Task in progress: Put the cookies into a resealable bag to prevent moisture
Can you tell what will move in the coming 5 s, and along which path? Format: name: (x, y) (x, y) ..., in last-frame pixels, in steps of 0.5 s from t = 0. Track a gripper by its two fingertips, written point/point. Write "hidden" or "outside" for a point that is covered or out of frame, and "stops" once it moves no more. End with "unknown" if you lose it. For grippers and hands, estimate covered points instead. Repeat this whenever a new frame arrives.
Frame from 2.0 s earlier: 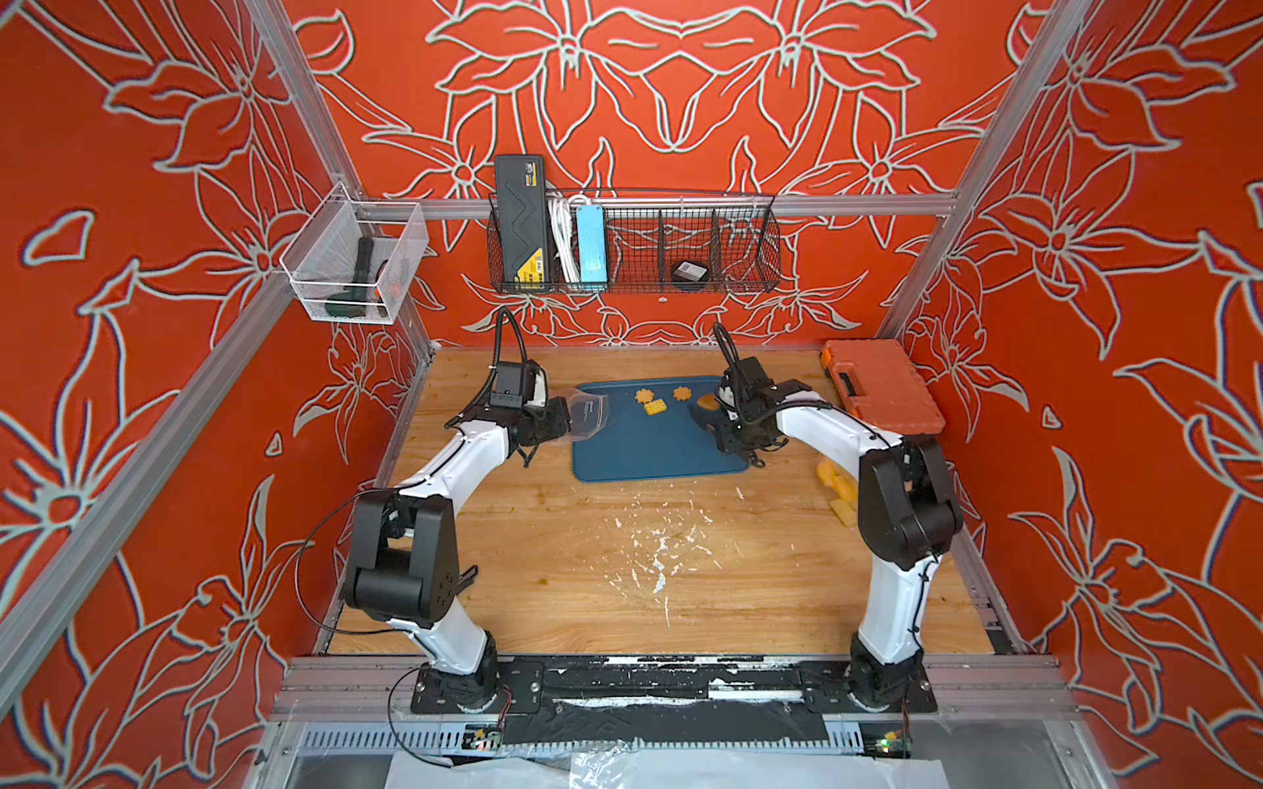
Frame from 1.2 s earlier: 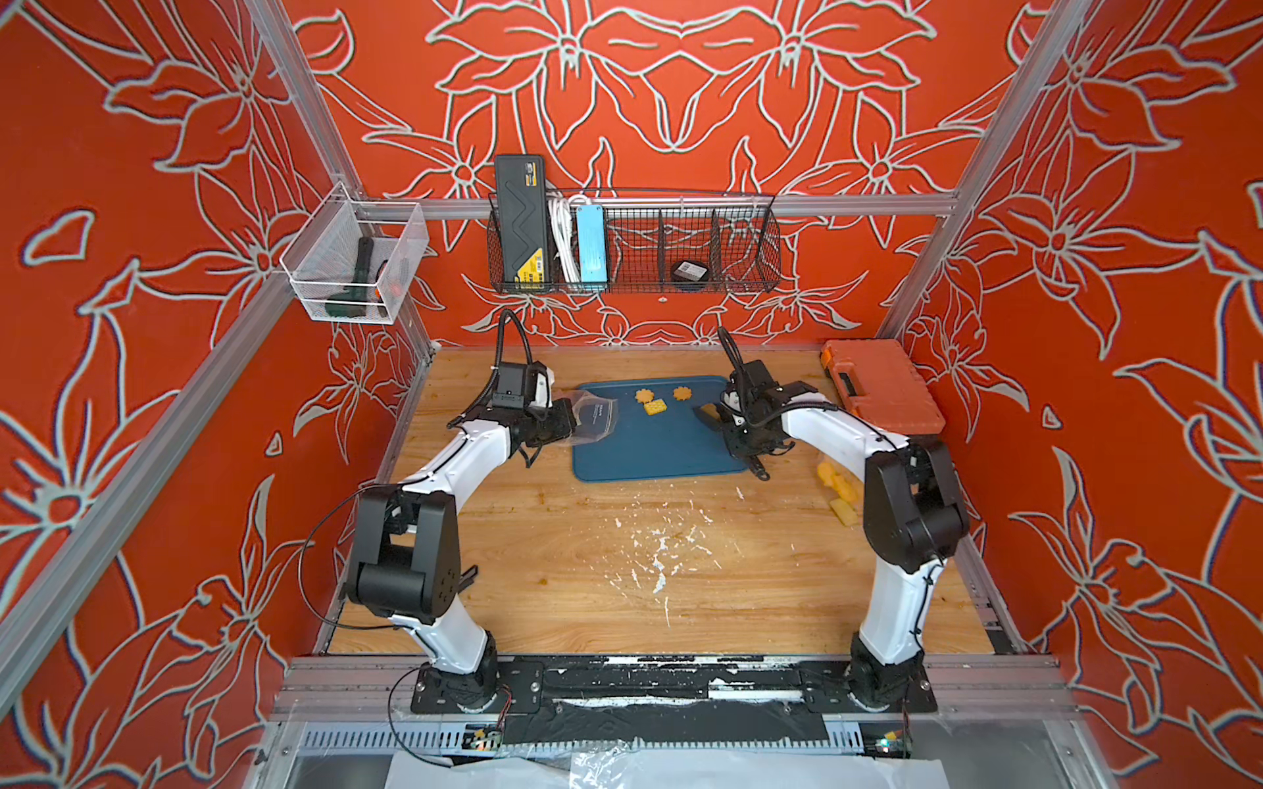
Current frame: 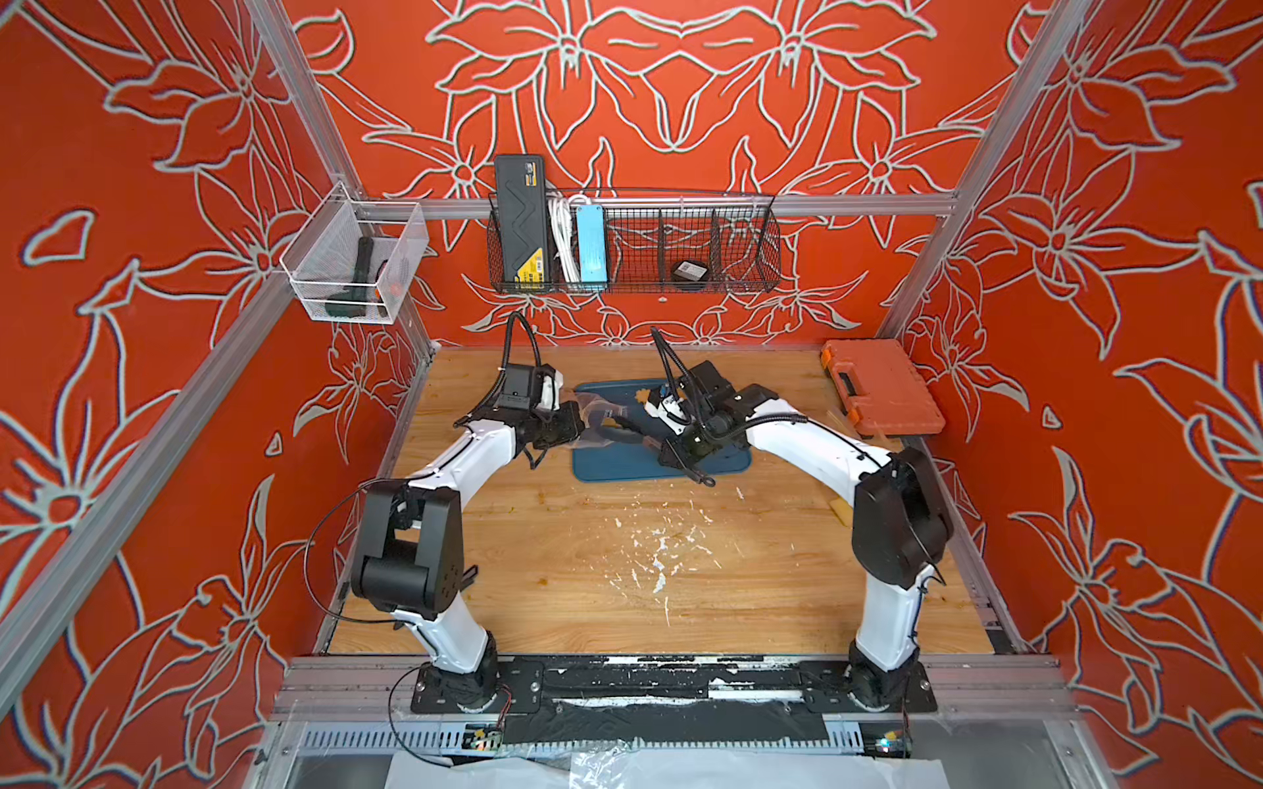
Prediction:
black tongs: (657, 442) (673, 440) (689, 438) (689, 433) (679, 424) (683, 424) (678, 416) (646, 417) (659, 421) (704, 421) (708, 421)
yellow oblong cookie: hidden hidden (653, 406) (653, 406) (653, 406) (658, 406) (643, 392) (610, 396) hidden (591, 417) (590, 414)
right gripper: (665, 456)/(679, 444) (678, 455)/(693, 444) (692, 454)/(708, 444) (689, 446)/(705, 437) (676, 433)/(692, 425) (681, 435)/(696, 427) (682, 432)/(695, 422) (650, 433)/(664, 423) (660, 436)/(675, 426) (698, 432)/(714, 424) (703, 430)/(718, 422)

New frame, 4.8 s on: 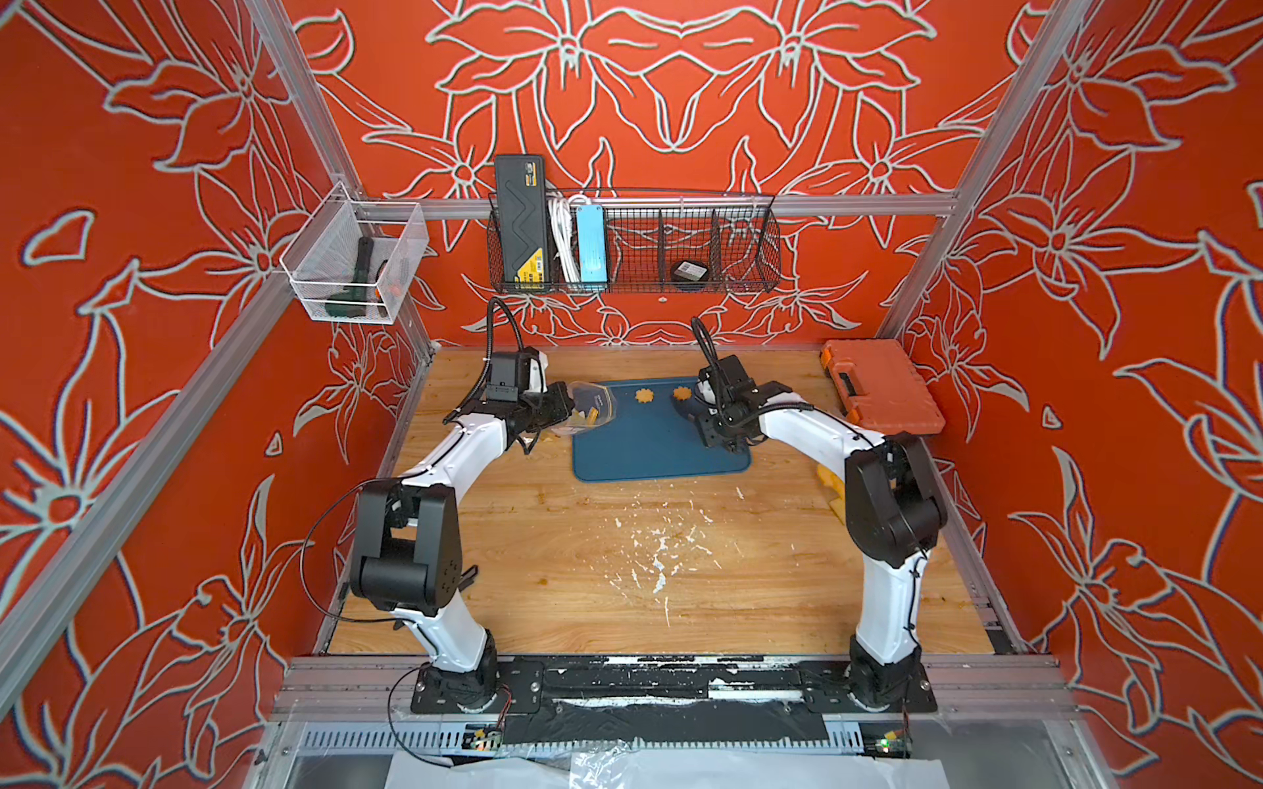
clear resealable bag: (582, 408) (582, 408) (584, 410) (586, 410) (586, 412) (586, 414) (586, 416) (586, 416) (586, 416) (566, 430) (596, 450)
black tongs: (708, 420) (708, 422) (658, 420) (635, 420) (645, 426) (653, 430) (666, 438) (701, 460) (736, 481) stops
brownish orange cookie: (576, 416) (576, 416) (576, 420) (573, 424) (572, 427) (571, 430) (570, 432) (570, 432) (570, 432) (555, 456) (570, 471)
yellow oblong cookie: (590, 414) (590, 414) (590, 416) hidden hidden hidden (580, 434) (580, 434) (580, 434) (562, 460) (582, 471)
round orange cookie: (683, 393) (683, 400) (620, 399) hidden hidden hidden (586, 426) (585, 426) (584, 426) (566, 446) (590, 462)
flower-shaped orange cookie: (643, 394) (643, 394) (643, 394) hidden hidden hidden (593, 422) (591, 424) (588, 426) (570, 440) (590, 458)
left gripper: (572, 402)/(572, 408) (572, 402)/(572, 408) (576, 402)/(576, 408) (578, 402)/(578, 408) (578, 402)/(578, 408) (578, 401)/(578, 407) (578, 400)/(578, 406) (577, 400)/(577, 406) (576, 400)/(576, 406) (560, 404)/(560, 410) (594, 424)/(594, 430)
right gripper: (703, 428)/(718, 420) (705, 432)/(718, 424) (666, 439)/(680, 429) (646, 444)/(660, 432) (655, 451)/(670, 439) (659, 455)/(676, 443) (669, 461)/(687, 450) (700, 479)/(719, 469) (730, 497)/(750, 489) (718, 509)/(752, 499) (730, 495)/(748, 481)

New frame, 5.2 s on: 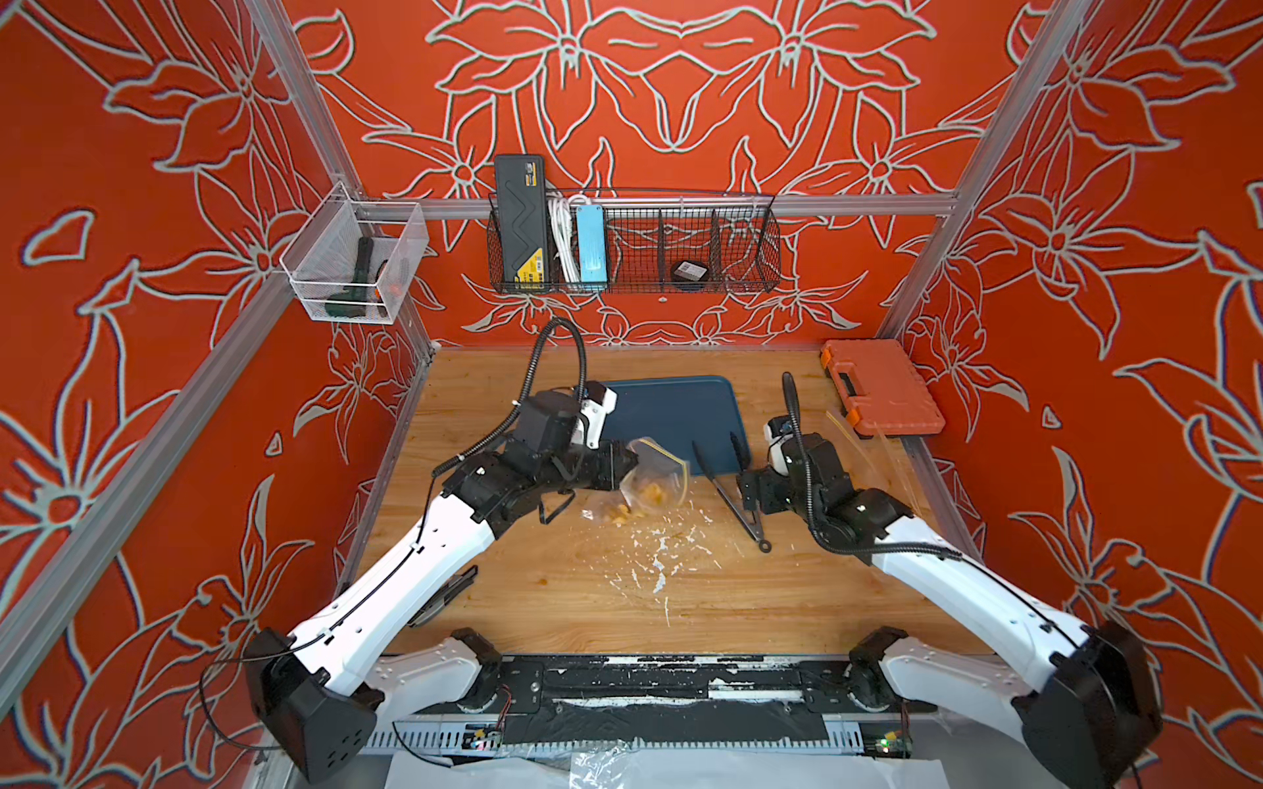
clear resealable bag: (643, 485) (653, 513) (662, 541) (666, 541) (672, 544) (672, 546) (671, 548) (669, 545) (662, 537) (655, 531) (653, 527)
brownish orange cookie: (622, 511) (635, 540) (648, 570) (649, 570) (654, 573) (654, 575) (653, 576) (655, 576) (647, 569) stops
yellow oblong cookie: (637, 509) (659, 541) (681, 574) (684, 576) (675, 583) (673, 585) (673, 586) (680, 581) (678, 566) (676, 555) (674, 550)
round orange cookie: (649, 497) (656, 538) (663, 579) (665, 582) (663, 584) (663, 584) (663, 584) (665, 580) (659, 571) stops
flower-shaped orange cookie: (653, 491) (657, 529) (661, 568) (666, 570) (669, 573) (668, 574) (667, 574) (665, 569) (657, 558) (652, 550) (651, 546)
left gripper: (635, 458)/(635, 464) (640, 478)/(640, 485) (645, 498)/(645, 506) (644, 493)/(638, 512) (631, 495)/(641, 538) (649, 504)/(652, 543) (668, 514)/(661, 541) (667, 510)/(654, 532) (639, 503)/(632, 515) (618, 496)/(614, 504) (613, 492)/(609, 500)
right gripper: (740, 491)/(748, 473) (713, 500)/(736, 505) (687, 508)/(723, 536) (679, 507)/(695, 520) (685, 493)/(691, 501) (683, 494)/(689, 502) (681, 497)/(687, 505) (683, 497)/(688, 505) (706, 487)/(730, 512) (695, 490)/(729, 516) (680, 489)/(715, 509)

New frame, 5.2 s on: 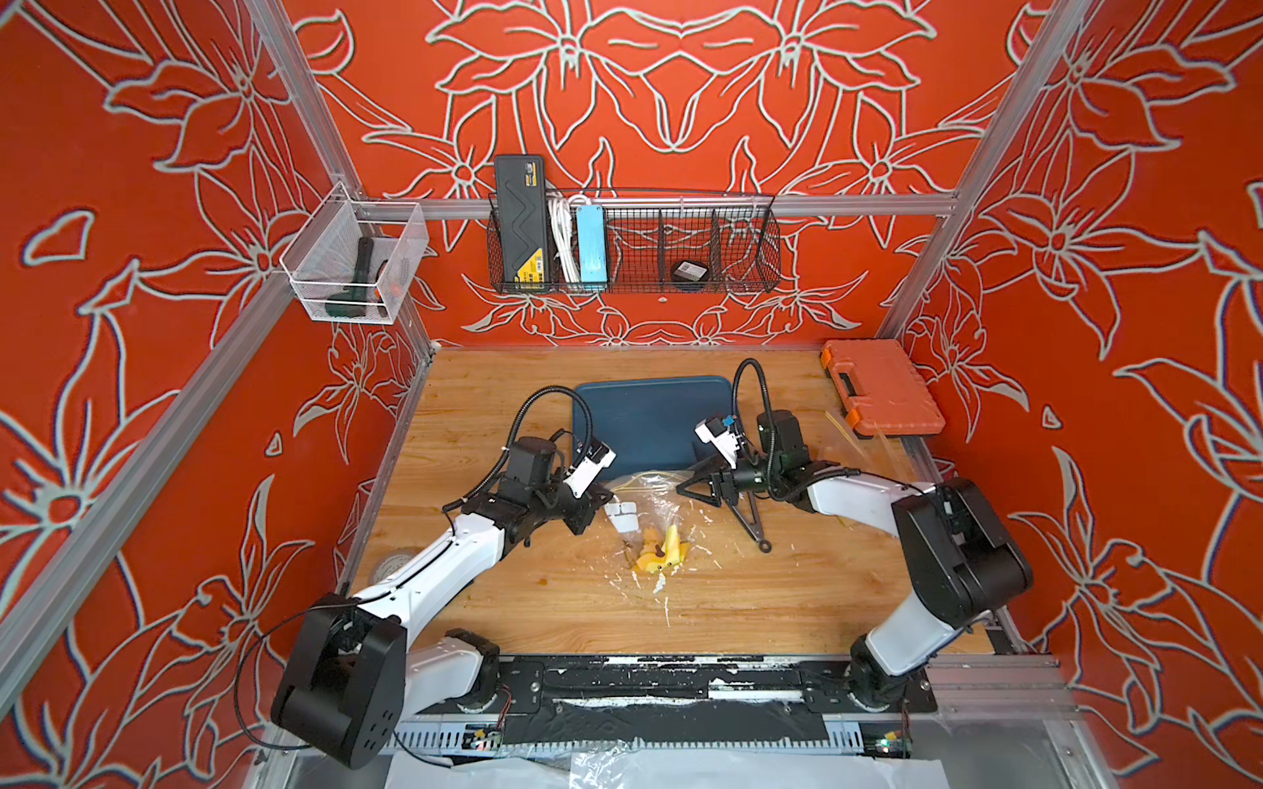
brownish orange cookie: (647, 560) (640, 547) (634, 535) (619, 541) (616, 542) (616, 542) (614, 542) (614, 541) stops
yellow oblong cookie: (673, 548) (670, 537) (667, 527) (652, 543) (649, 546) (649, 546) (649, 545) (649, 544) (651, 539) stops
round orange cookie: (659, 560) (654, 547) (649, 535) (634, 546) (631, 548) (631, 548) (630, 547) (629, 546) (631, 543) stops
flower-shaped orange cookie: (651, 544) (650, 532) (649, 521) (638, 531) (635, 533) (635, 533) (635, 531) (635, 529) stops
right gripper: (677, 487)/(712, 505) (685, 483)/(704, 496) (693, 479)/(697, 487) (693, 511)/(697, 518) (686, 514)/(690, 522) (683, 519)/(687, 525) (682, 509)/(685, 515) (676, 505)/(680, 511) (670, 500)/(674, 506) (664, 492)/(668, 498) (655, 491)/(658, 497)

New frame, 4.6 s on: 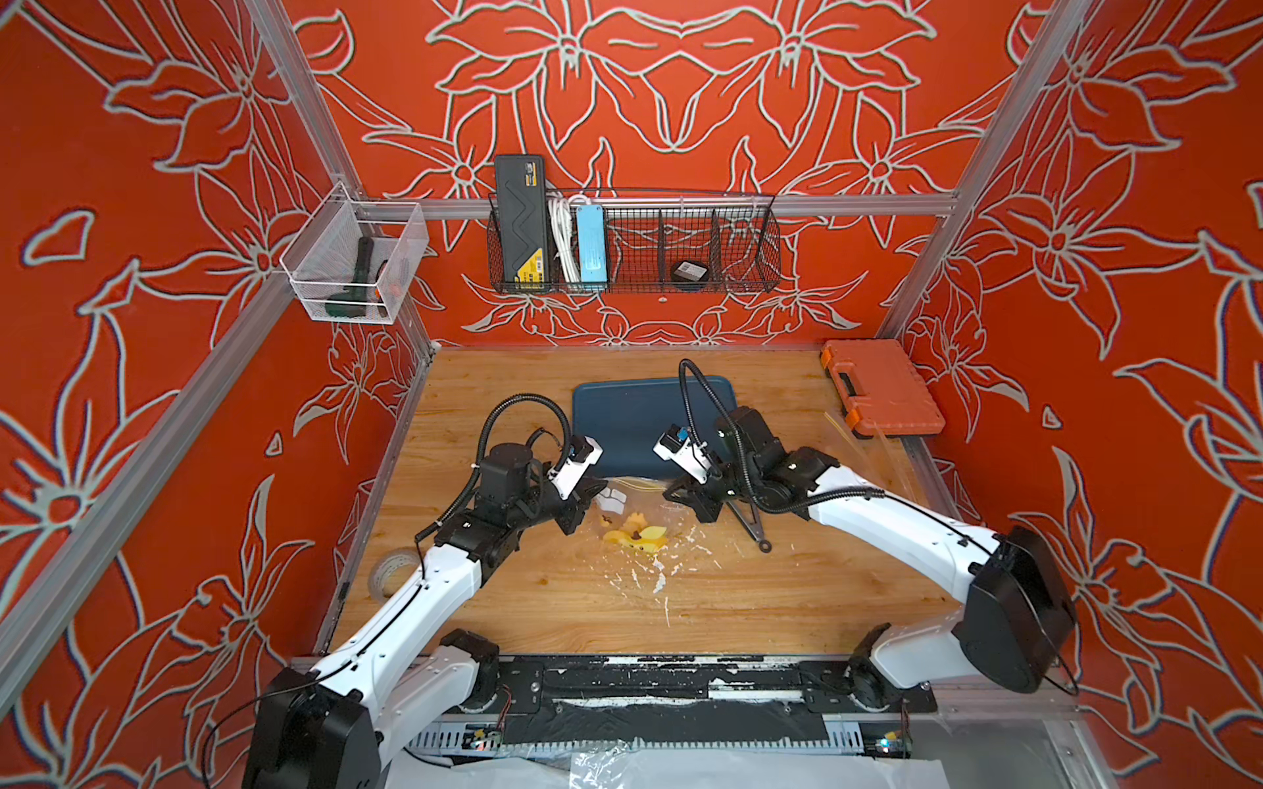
right gripper: (663, 491)/(667, 497) (653, 491)/(657, 497) (648, 488)/(652, 494) (641, 485)/(645, 491) (634, 487)/(638, 493) (630, 482)/(634, 488) (620, 483)/(624, 489) (614, 478)/(618, 484) (610, 475)/(614, 481) (620, 477)/(624, 483) (647, 479)/(651, 485)

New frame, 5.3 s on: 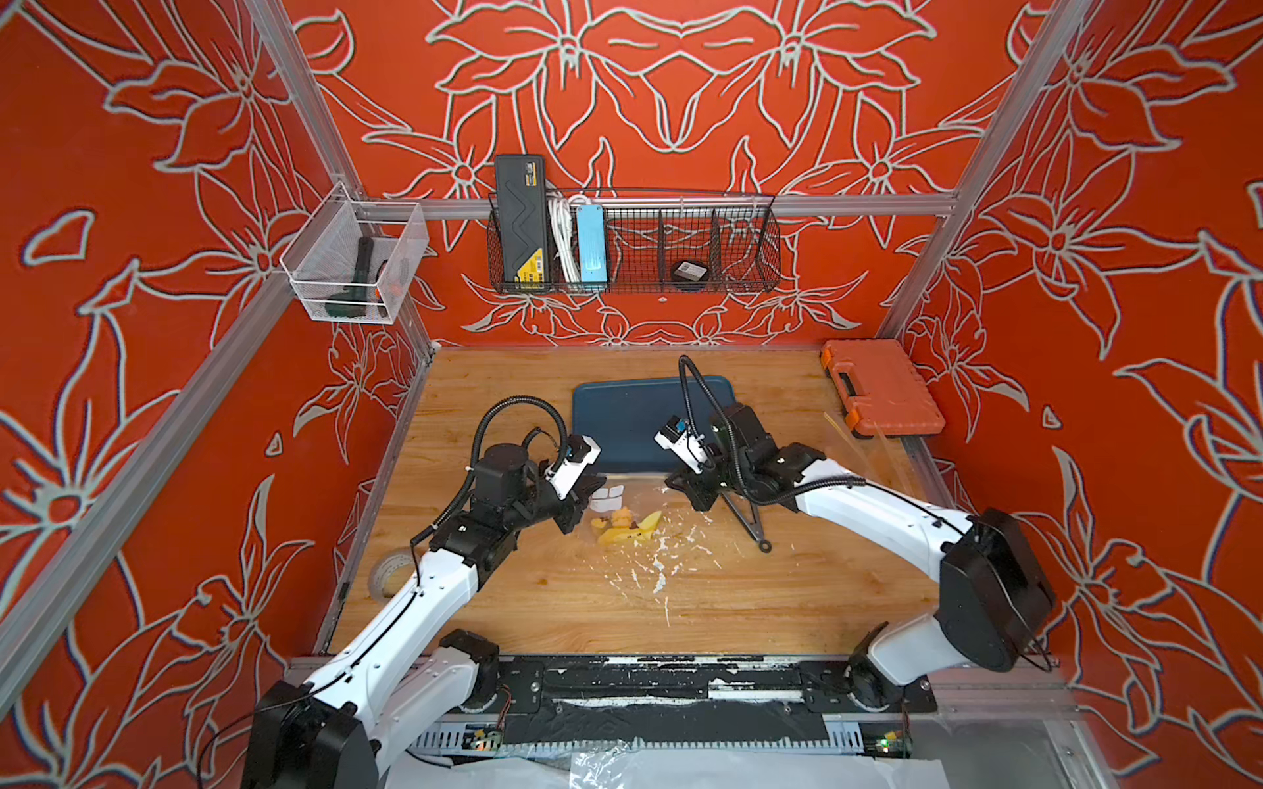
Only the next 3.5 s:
clear resealable bag: (631, 509) (666, 499) (701, 489) (765, 482) (809, 478) (812, 478) (816, 473) (819, 467)
brownish orange cookie: (608, 533) (653, 524) (698, 515) (753, 507) (786, 504) (787, 503) (790, 498) (793, 493)
yellow oblong cookie: (649, 521) (691, 516) (734, 512) (786, 513) (819, 516) stops
round orange cookie: (624, 533) (669, 524) (713, 515) (767, 513) (801, 514) (802, 513) (803, 508) (805, 503)
flower-shaped orange cookie: (622, 519) (671, 510) (720, 501) (779, 500) (816, 502) stops
left gripper: (606, 475)/(602, 481) (609, 474)/(598, 494) (613, 474)/(595, 506) (615, 461)/(599, 494) (606, 447)/(597, 480) (579, 442)/(578, 479) (563, 453)/(564, 489) (547, 464)/(551, 499)
right gripper: (665, 479)/(669, 485) (702, 470)/(706, 477) (739, 461)/(743, 469) (794, 456)/(796, 465) (834, 448)/(833, 470) (833, 439)/(831, 476) (817, 444)/(815, 479) (801, 448)/(799, 481)

